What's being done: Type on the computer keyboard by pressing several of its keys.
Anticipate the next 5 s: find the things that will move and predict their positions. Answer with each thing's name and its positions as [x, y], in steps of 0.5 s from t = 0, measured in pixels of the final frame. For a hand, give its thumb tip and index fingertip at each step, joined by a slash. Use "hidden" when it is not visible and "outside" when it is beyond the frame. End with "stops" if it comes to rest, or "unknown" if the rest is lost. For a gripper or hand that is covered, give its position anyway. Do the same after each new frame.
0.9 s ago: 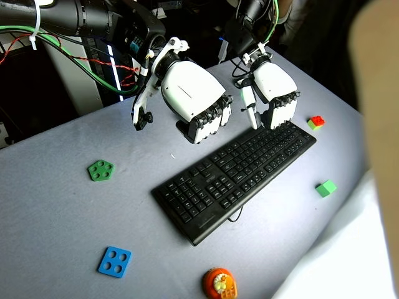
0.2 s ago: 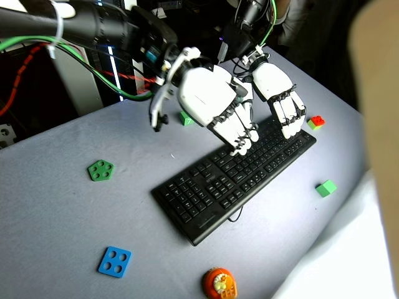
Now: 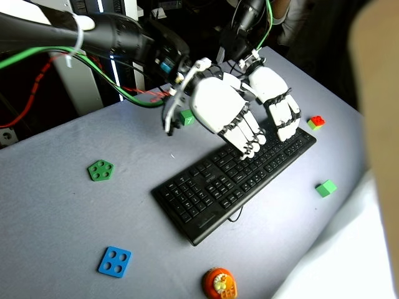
left white robot hand: [254, 116]/[262, 143] [261, 123]/[267, 146] [257, 128]/[264, 152] [256, 131]/[261, 156] [256, 135]/[259, 161] [256, 136]/[256, 162] [256, 135]/[261, 164] [255, 135]/[260, 166] [253, 130]/[258, 165] [248, 124]/[253, 161] [243, 120]/[247, 161]
right white robot hand: [248, 118]/[282, 140] [247, 121]/[278, 145] [246, 123]/[277, 145] [245, 124]/[274, 144] [245, 124]/[272, 143] [244, 125]/[271, 143] [244, 125]/[275, 141] [249, 127]/[280, 144] [256, 135]/[292, 146] [260, 137]/[294, 146] [267, 134]/[295, 145]

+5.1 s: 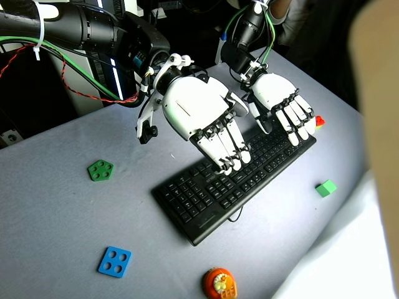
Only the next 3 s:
left white robot hand: [242, 120]/[246, 161] [240, 123]/[245, 162] [238, 121]/[244, 159] [237, 120]/[244, 158] [237, 117]/[241, 151] [230, 117]/[232, 139] [216, 125]/[224, 140]
right white robot hand: [268, 133]/[295, 145] [244, 138]/[286, 148] [245, 137]/[285, 148] [248, 137]/[286, 148] [244, 135]/[278, 147] [248, 124]/[267, 133] [249, 115]/[264, 117]

